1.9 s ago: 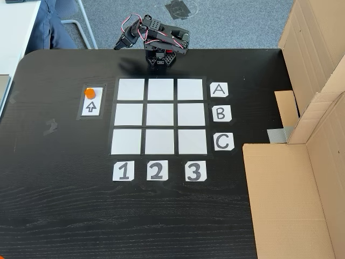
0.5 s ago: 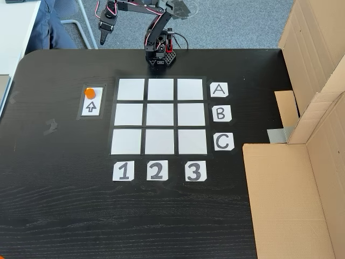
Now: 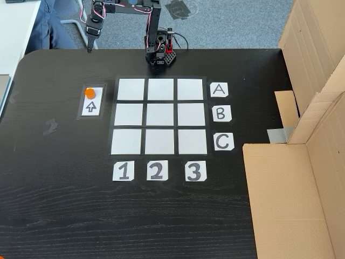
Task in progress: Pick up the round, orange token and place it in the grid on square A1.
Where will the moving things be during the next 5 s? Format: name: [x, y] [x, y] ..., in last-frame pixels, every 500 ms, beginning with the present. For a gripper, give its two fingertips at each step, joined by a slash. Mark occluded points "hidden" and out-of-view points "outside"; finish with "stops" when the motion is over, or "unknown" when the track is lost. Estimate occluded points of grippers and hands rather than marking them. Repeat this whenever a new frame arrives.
gripper: [91, 44]/[89, 53] [88, 67]/[87, 77] [88, 82]/[87, 94] [88, 87]/[87, 98] [90, 90]/[90, 102] [91, 90]/[92, 102] [90, 89]/[93, 101] [86, 90]/[90, 101] [87, 91]/[90, 102] [88, 93]/[91, 105] [89, 94]/[91, 105]

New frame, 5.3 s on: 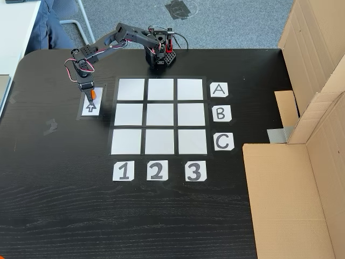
round orange token: [91, 95] [91, 95] [91, 95] [92, 96] [92, 96] [92, 96] [91, 96] [97, 94] [112, 87] [121, 85] [126, 87]
gripper: [89, 94]/[91, 105] [89, 94]/[91, 104] [89, 95]/[91, 102] [86, 91]/[87, 97] [87, 91]/[89, 102] [91, 93]/[93, 104] [93, 93]/[94, 102] [94, 94]/[95, 100] [108, 85]/[110, 91] [130, 81]/[133, 86] [131, 85]/[134, 90]

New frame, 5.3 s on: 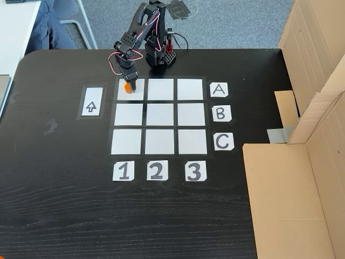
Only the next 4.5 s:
gripper: [130, 86]/[133, 91] [127, 82]/[133, 91] [107, 58]/[109, 66] [110, 42]/[108, 47] [116, 49]/[115, 50] [116, 47]/[116, 47] stops

